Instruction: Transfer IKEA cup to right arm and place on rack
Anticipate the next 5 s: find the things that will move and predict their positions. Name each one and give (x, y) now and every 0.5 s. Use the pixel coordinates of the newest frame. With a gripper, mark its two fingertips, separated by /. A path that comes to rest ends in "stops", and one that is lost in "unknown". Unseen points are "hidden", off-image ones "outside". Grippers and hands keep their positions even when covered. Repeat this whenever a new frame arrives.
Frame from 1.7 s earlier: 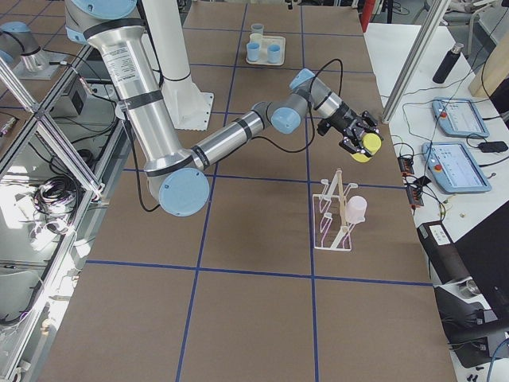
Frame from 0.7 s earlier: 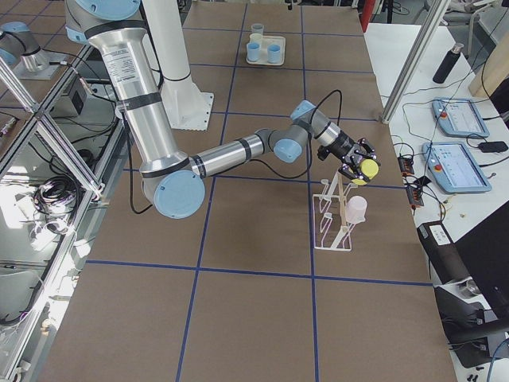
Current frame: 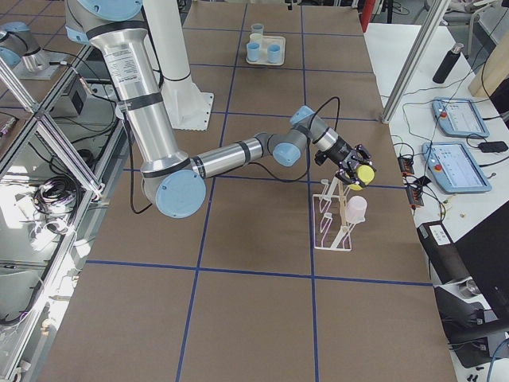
yellow cup: (361, 177) (359, 179) (357, 181) (356, 183) (354, 186) stops
robot's left gripper: (295, 2)/(290, 9) (295, 3)/(290, 10) (295, 3)/(290, 10) (295, 3)/(290, 10) (295, 2)/(290, 10) (295, 2)/(290, 9) (293, 3)/(289, 10) (285, 17)/(284, 24) (275, 31)/(275, 37) (274, 37)/(275, 43) (273, 44)/(273, 47)
robot's right gripper: (365, 187)/(374, 173) (362, 190)/(371, 177) (360, 191)/(368, 178) (359, 189)/(368, 175) (360, 187)/(369, 172) (357, 170)/(369, 154) (335, 147)/(353, 139) (309, 119)/(326, 122) (298, 109)/(311, 119) (292, 108)/(305, 119) (291, 108)/(303, 119)

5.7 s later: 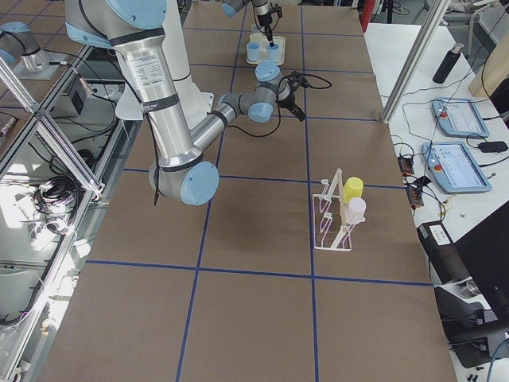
light blue cup: (273, 53) (278, 43) (282, 36) (284, 36) (280, 44) (273, 54) (272, 59) (270, 63) (268, 67) stops
robot's left gripper: (272, 45)/(272, 46) (276, 38)/(276, 38) (282, 28)/(282, 28) (285, 30)/(285, 30) (276, 45)/(276, 45) (275, 52)/(275, 52) (271, 56)/(271, 56) (268, 60)/(268, 60) (270, 64)/(270, 64) stops
robot's right gripper: (289, 108)/(302, 119) (285, 104)/(298, 114) (277, 99)/(291, 109) (270, 94)/(285, 102) (267, 85)/(283, 92) (260, 79)/(277, 85) (258, 76)/(275, 81) stops

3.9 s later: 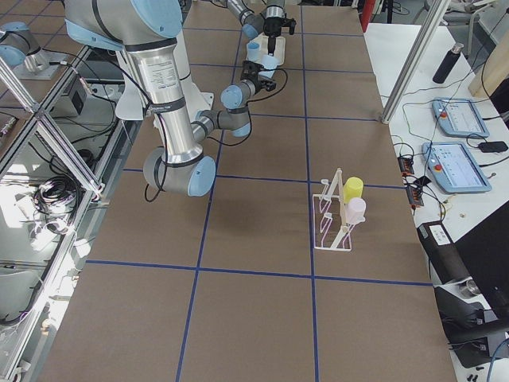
light blue cup: (268, 67) (267, 68) (267, 70) (266, 71) (266, 72) (274, 78) (286, 87) (298, 96) (319, 108) (342, 121) (361, 142)
robot's left gripper: (270, 64)/(270, 64) (269, 67)/(269, 67) (268, 68)/(268, 67) (268, 67)/(268, 67) (268, 67)/(268, 63) (276, 62)/(277, 57) (287, 55)/(289, 54) (295, 31)/(293, 34) (298, 5)/(293, 12) (297, 0)/(292, 7) (297, 1)/(292, 7)
robot's right gripper: (256, 75)/(273, 80) (256, 74)/(273, 80) (257, 75)/(272, 80) (259, 76)/(270, 80) (259, 77)/(270, 81) (262, 84)/(274, 87) (278, 101)/(290, 102) (292, 110)/(304, 107) (312, 113)/(325, 104) (342, 124)/(354, 109) (367, 148)/(377, 133)

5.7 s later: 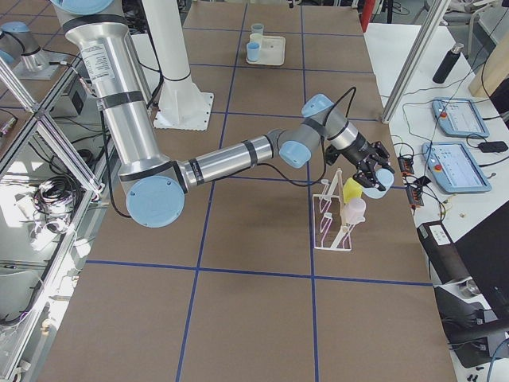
light blue cup: (379, 183) (377, 198) (374, 210) (370, 215) (367, 216) (366, 217) (365, 218) (365, 219) stops
robot's right gripper: (383, 189)/(391, 174) (384, 204)/(391, 190) (380, 217)/(387, 202) (375, 221)/(382, 207) (372, 222)/(379, 208) (371, 223)/(378, 208) (371, 223)/(377, 209) stops

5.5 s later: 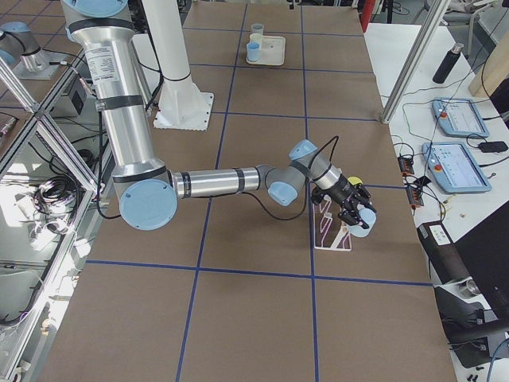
robot's left gripper: (297, 2)/(292, 9) (297, 2)/(292, 9) (297, 2)/(292, 9) (297, 2)/(292, 9) (297, 2)/(292, 9) (297, 2)/(292, 9) (297, 2)/(292, 9) (292, 1)/(287, 8) (283, 2)/(278, 9) (277, 5)/(273, 12) (270, 13)/(266, 19)
robot's right gripper: (367, 228)/(374, 214) (367, 228)/(373, 214) (367, 228)/(373, 214) (365, 228)/(373, 210) (367, 218)/(375, 198) (367, 195)/(376, 172) (343, 190)/(362, 171) (319, 172)/(341, 170) (302, 155)/(319, 167) (290, 147)/(305, 161) (283, 134)/(296, 147)

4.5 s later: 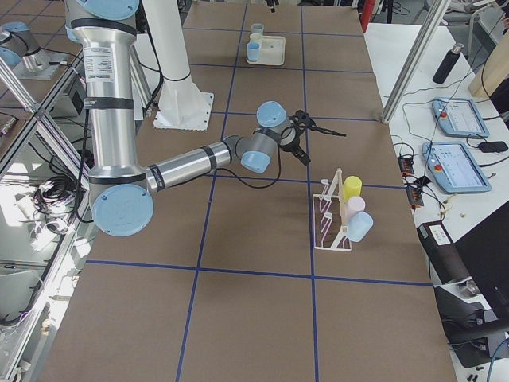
grey cup: (257, 32) (257, 32) (257, 32) (257, 32) (257, 32) (258, 32) (267, 27) (279, 21) (292, 14) (287, 21) (280, 29)
robot's left gripper: (277, 5)/(273, 12) (270, 13)/(266, 19) (265, 18)/(262, 24) (263, 22)/(261, 25) (260, 24)/(259, 26) (260, 25)/(260, 25) (263, 22)/(262, 22) (274, 13)/(274, 13) (292, 4)/(292, 4) (293, 6)/(293, 6) (284, 19)/(284, 19)
robot's right gripper: (290, 147)/(305, 161) (282, 134)/(296, 147) (280, 132)/(293, 144) (279, 132)/(293, 144) (279, 132)/(292, 144) (278, 132)/(292, 144) (279, 128)/(293, 139) (280, 113)/(295, 124) (282, 92)/(297, 102) (277, 89)/(293, 98) (274, 88)/(290, 95)

